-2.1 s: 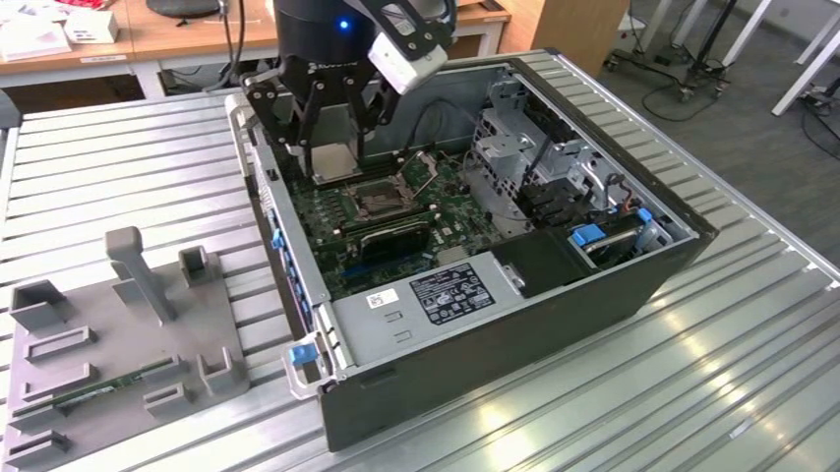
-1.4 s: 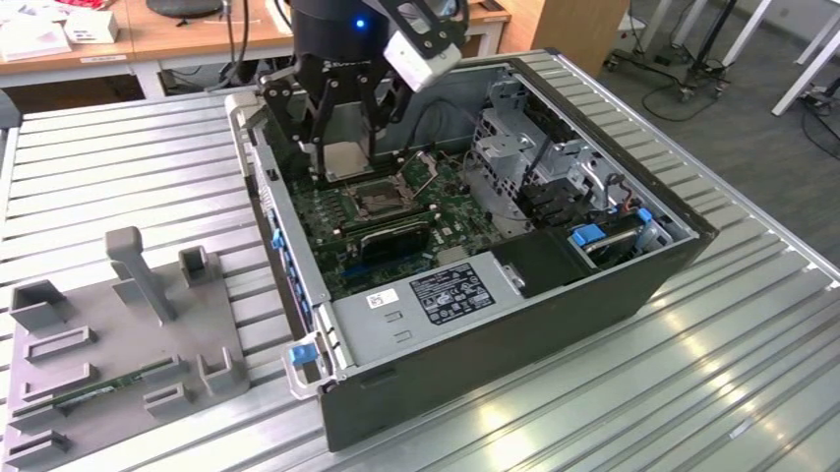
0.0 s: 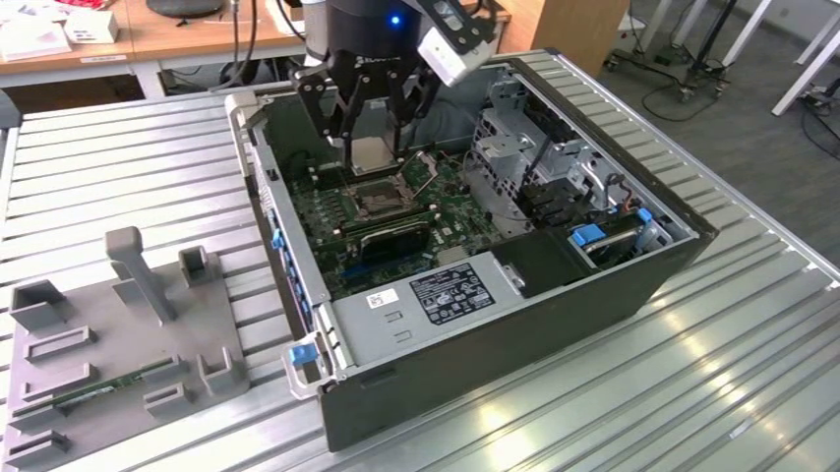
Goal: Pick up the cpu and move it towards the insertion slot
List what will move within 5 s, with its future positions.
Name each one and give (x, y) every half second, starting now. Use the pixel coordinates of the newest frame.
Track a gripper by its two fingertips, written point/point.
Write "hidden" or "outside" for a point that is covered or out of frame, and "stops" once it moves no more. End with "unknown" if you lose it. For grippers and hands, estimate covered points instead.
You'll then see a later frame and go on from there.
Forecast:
square silver CPU: (371, 155) (380, 153) (388, 151) (396, 149) (399, 149) (402, 148) (404, 148) (407, 147) stops
black two-finger gripper: (348, 167)/(396, 153) (357, 165)/(405, 151) (366, 163)/(413, 148) (374, 161)/(421, 147) (377, 161)/(424, 147) (379, 160)/(426, 146) (382, 159)/(429, 146) (385, 159)/(431, 146) stops

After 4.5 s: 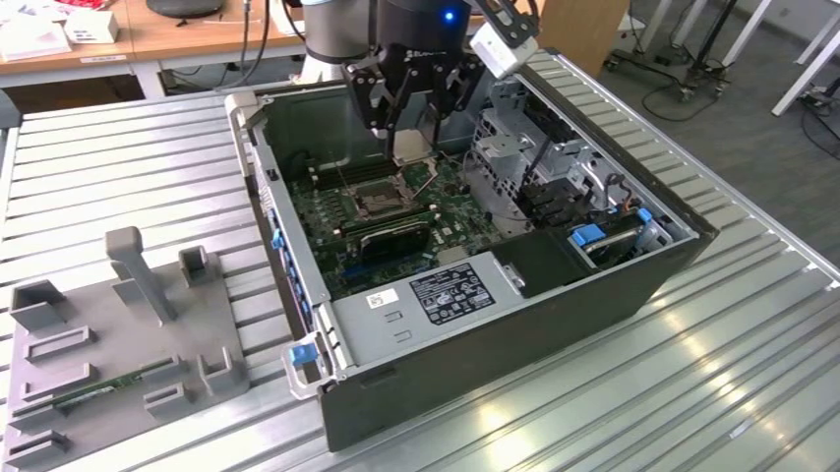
square silver CPU: (411, 147) (412, 147) (414, 147) (416, 146) (417, 145) (412, 141) (408, 136) (403, 132) (398, 128) (393, 124) (388, 120)
black two-finger gripper: (390, 159)/(434, 146) (391, 159)/(436, 146) (392, 158)/(438, 145) (394, 157)/(440, 144) (394, 156)/(440, 143) (391, 152)/(436, 139) (387, 148)/(431, 135) (382, 143)/(426, 131) (377, 138)/(421, 128) (373, 134)/(415, 124) (368, 129)/(410, 120)

